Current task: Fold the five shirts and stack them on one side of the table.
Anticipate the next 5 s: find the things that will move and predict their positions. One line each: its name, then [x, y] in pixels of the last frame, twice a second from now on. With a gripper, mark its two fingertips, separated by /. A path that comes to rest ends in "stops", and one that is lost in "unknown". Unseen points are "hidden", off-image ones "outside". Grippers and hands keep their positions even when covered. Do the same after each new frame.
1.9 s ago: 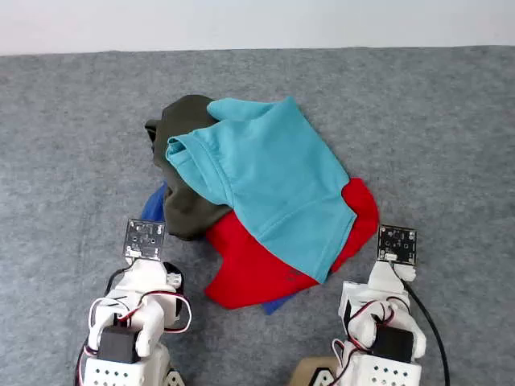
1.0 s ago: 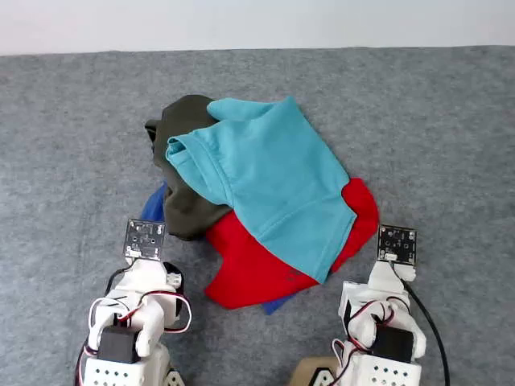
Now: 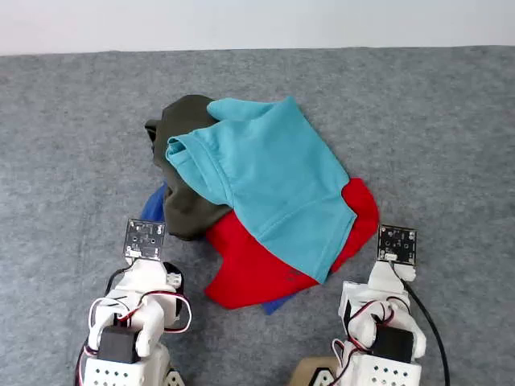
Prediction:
turquoise shirt: [271, 181] [271, 181] [271, 181] [271, 181] [271, 181] [271, 181] [271, 181] [271, 181] [268, 181] [225, 185] [124, 193]
dark olive shirt: [197, 166] [197, 166] [197, 166] [197, 166] [197, 166] [197, 166] [197, 166] [197, 166] [196, 164] [169, 165] [101, 171]
left gripper: [163, 273]/[171, 275] [163, 273]/[171, 275] [164, 269]/[171, 271] [165, 241]/[172, 244] [155, 198]/[164, 202] [149, 196]/[161, 202] [177, 193]/[200, 207] [204, 189]/[240, 211] [215, 192]/[233, 203] [177, 193]/[183, 198] [66, 190]/[69, 195]

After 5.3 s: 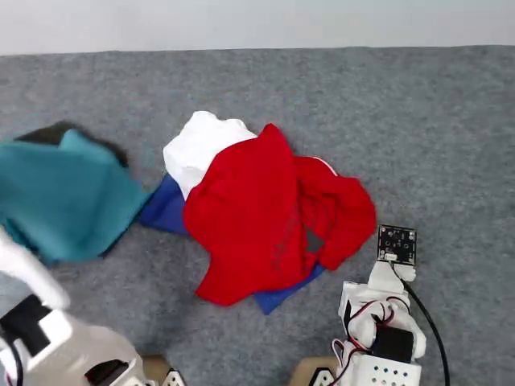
turquoise shirt: [63, 198] [45, 225] [42, 233] stops
dark olive shirt: [61, 175] [38, 205] [30, 218] stops
red shirt: [274, 216] [274, 216] [274, 216] [274, 216] [274, 216] [273, 215] [242, 209] [167, 193] [92, 178] [49, 176] [55, 193]
white shirt: [229, 166] [229, 166] [229, 166] [229, 166] [229, 166] [229, 166] [229, 166] hidden hidden hidden [24, 177]
left gripper: [0, 189]/[0, 193] outside outside [138, 161]/[183, 165] [200, 174]/[238, 189] [226, 191]/[247, 201] [234, 201]/[243, 205] outside outside outside outside

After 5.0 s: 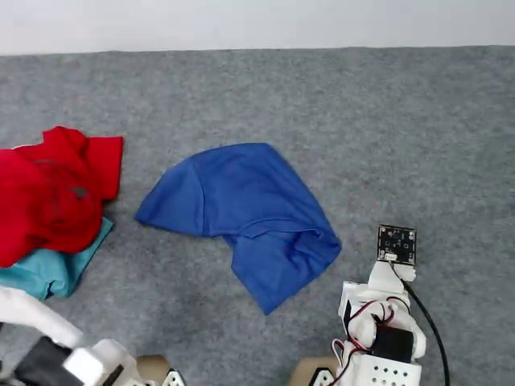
left gripper: outside outside [12, 265]/[28, 265] [76, 253]/[89, 254] [68, 255]/[81, 255] [49, 261]/[63, 260] [42, 267]/[55, 265] [40, 269]/[53, 266] [40, 269]/[53, 266] [51, 264]/[64, 262] [69, 256]/[82, 255]
right gripper: [373, 291]/[365, 290] [373, 291]/[365, 290] [373, 291]/[365, 290] [382, 246]/[374, 247] [345, 219]/[334, 223] [294, 213]/[280, 224] [261, 214]/[242, 235] [245, 221]/[233, 235] [243, 215]/[236, 221] [252, 202]/[246, 207] [266, 192]/[261, 197]

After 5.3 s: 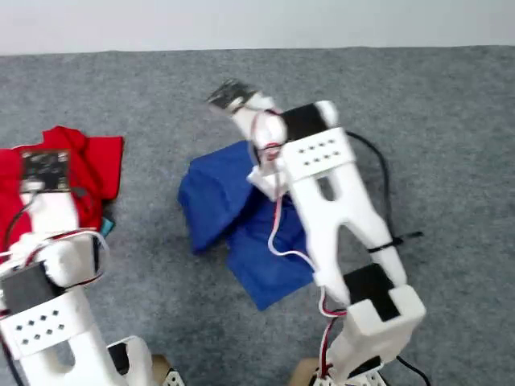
royal blue shirt: [258, 220] [291, 220] [317, 228] [325, 230] stops
left gripper: [80, 251]/[93, 251] [118, 232]/[132, 236] [132, 230]/[146, 234] [132, 230]/[146, 234] [135, 234]/[150, 238] [138, 239]/[153, 243] stops
right gripper: [275, 186]/[270, 191] [356, 175]/[351, 181] [410, 187]/[404, 193] [424, 200]/[412, 214] [388, 228]/[372, 247] [356, 252]/[340, 273] [355, 249]/[340, 271] [357, 245]/[342, 267] [353, 251]/[339, 274] [350, 255]/[339, 270] [354, 250]/[348, 257]

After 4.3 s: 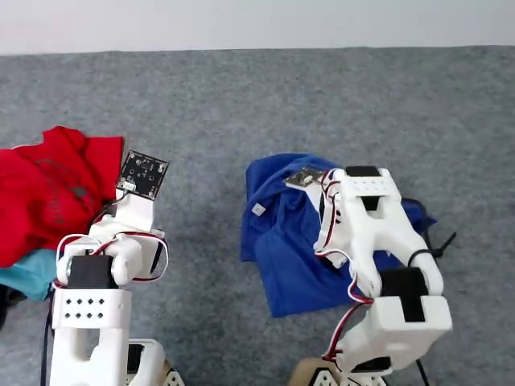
left gripper: [142, 243]/[156, 247] [142, 243]/[156, 247] [140, 239]/[155, 243] [142, 240]/[156, 244] [143, 241]/[158, 245] [144, 241]/[158, 245] [144, 241]/[159, 245] [143, 235]/[158, 239] [147, 223]/[161, 227] [154, 222]/[169, 227] [155, 228]/[170, 233]
right gripper: [352, 251]/[338, 272] [347, 261]/[341, 267] [364, 235]/[358, 242] [365, 242]/[355, 261] [360, 254]/[348, 278] [361, 255]/[349, 275] [360, 257]/[350, 271] [361, 249]/[356, 255] [369, 229]/[364, 236] [370, 230]/[361, 242] [366, 244]/[354, 265]

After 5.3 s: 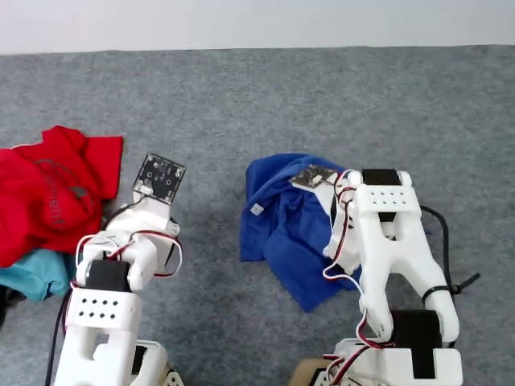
left gripper: [155, 230]/[170, 236] [156, 231]/[170, 237] [156, 232]/[170, 238] [162, 231]/[176, 237] [175, 224]/[190, 231] [189, 218]/[204, 225] [224, 224]/[239, 232] [243, 239]/[261, 249] [249, 248]/[264, 258] [253, 247]/[260, 251] [248, 230]/[254, 234]
right gripper: [362, 253]/[349, 277] [362, 257]/[352, 274] [362, 261]/[354, 271] [365, 258]/[359, 264] [373, 244]/[367, 250] [381, 229]/[376, 236] [385, 223]/[379, 229] [385, 223]/[379, 229] [385, 223]/[379, 229] [385, 223]/[379, 229] [387, 219]/[381, 225]

